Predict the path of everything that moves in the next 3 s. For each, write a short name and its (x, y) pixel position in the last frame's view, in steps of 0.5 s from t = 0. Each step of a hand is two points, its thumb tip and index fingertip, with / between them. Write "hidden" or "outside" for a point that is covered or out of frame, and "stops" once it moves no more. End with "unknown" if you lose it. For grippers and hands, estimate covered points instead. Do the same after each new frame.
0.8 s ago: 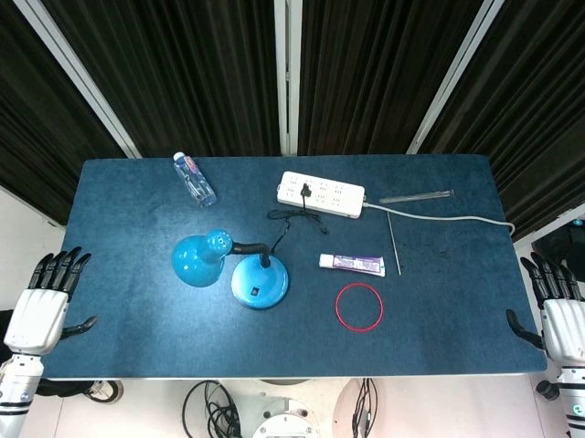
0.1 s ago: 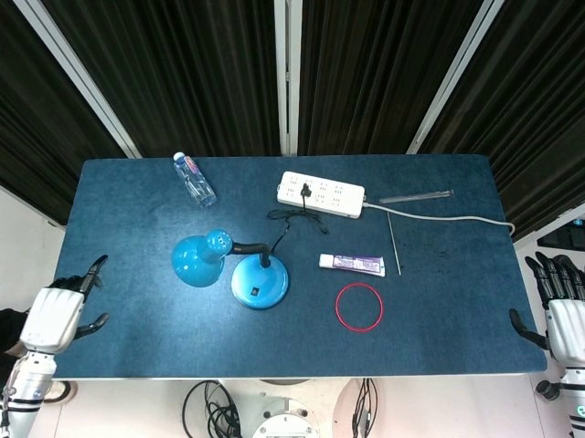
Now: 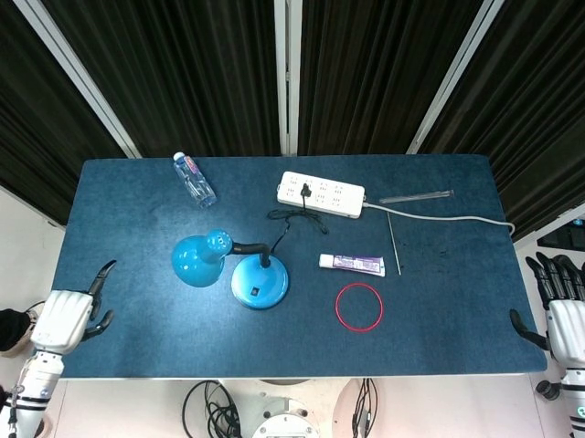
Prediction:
left robot hand: (112, 312)/(115, 261) (167, 321)/(180, 279) (208, 322)/(227, 287) (226, 320)/(249, 288) (231, 321)/(256, 290) (232, 320)/(257, 290) (221, 321)/(244, 290)

